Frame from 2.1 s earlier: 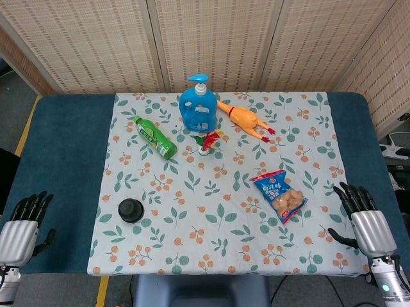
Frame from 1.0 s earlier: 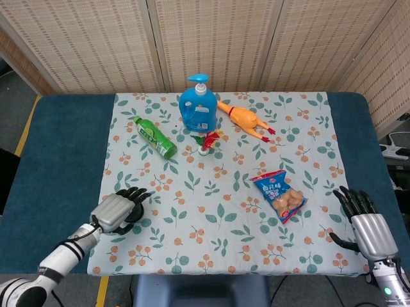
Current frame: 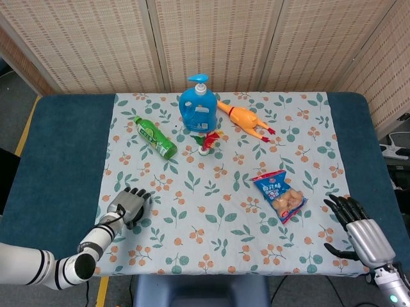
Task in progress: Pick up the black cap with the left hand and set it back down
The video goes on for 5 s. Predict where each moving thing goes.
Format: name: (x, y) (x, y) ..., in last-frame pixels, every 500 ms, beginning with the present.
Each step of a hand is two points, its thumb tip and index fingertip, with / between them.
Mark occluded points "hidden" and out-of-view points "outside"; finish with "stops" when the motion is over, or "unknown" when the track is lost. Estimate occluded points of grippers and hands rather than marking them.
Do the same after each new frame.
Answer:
black dice cup cap: (131, 210) (130, 210) (128, 211) (129, 211) (127, 202) (127, 186) (130, 196) (143, 210) (133, 189) (134, 194) (142, 212)
black dice cup base with dice: (131, 211) (131, 212) (130, 213) (129, 212) (129, 204) (129, 187) (131, 197) (145, 212) (135, 191) (136, 195) (143, 213)
left robot hand: (133, 224)/(151, 194) (131, 225)/(145, 197) (129, 225)/(142, 200) (129, 224)/(142, 200) (128, 215)/(139, 191) (127, 201)/(138, 174) (129, 209)/(142, 184) (142, 224)/(155, 198) (131, 203)/(144, 177) (132, 208)/(145, 183) (140, 226)/(154, 201)
right robot hand: (324, 244)/(324, 200) (324, 246)/(323, 202) (324, 247)/(322, 203) (324, 248)/(322, 203) (323, 248)/(321, 204) (323, 249)/(320, 204) (324, 250)/(321, 206) (319, 254)/(314, 209) stops

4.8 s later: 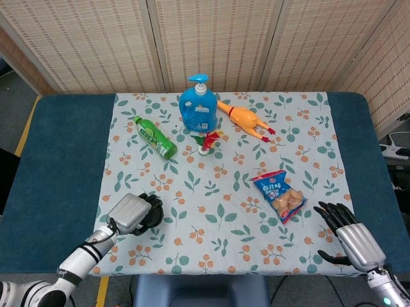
black dice cup cap: (149, 213) (131, 210) (131, 212) (132, 211) (132, 211) (133, 211) (133, 211) (133, 211) (132, 211) (133, 210) (130, 207)
black dice cup base with dice: (151, 214) (131, 212) stops
left robot hand: (147, 227)/(161, 202) (130, 223)/(143, 200) (129, 224)/(147, 199) (128, 224)/(146, 197) (119, 219)/(135, 189) (121, 224)/(137, 192) (127, 227)/(145, 196) (130, 224)/(148, 195) (129, 223)/(145, 189) (131, 223)/(144, 201) (128, 220)/(140, 196)

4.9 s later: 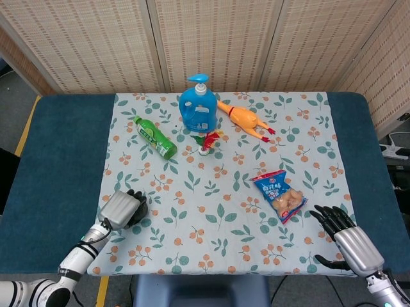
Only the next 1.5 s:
black dice cup cap: (135, 209) (110, 201) (101, 201) (101, 203)
left robot hand: (133, 222)/(145, 198) (109, 213)/(120, 188) (98, 213)/(110, 181) (95, 213)/(107, 177)

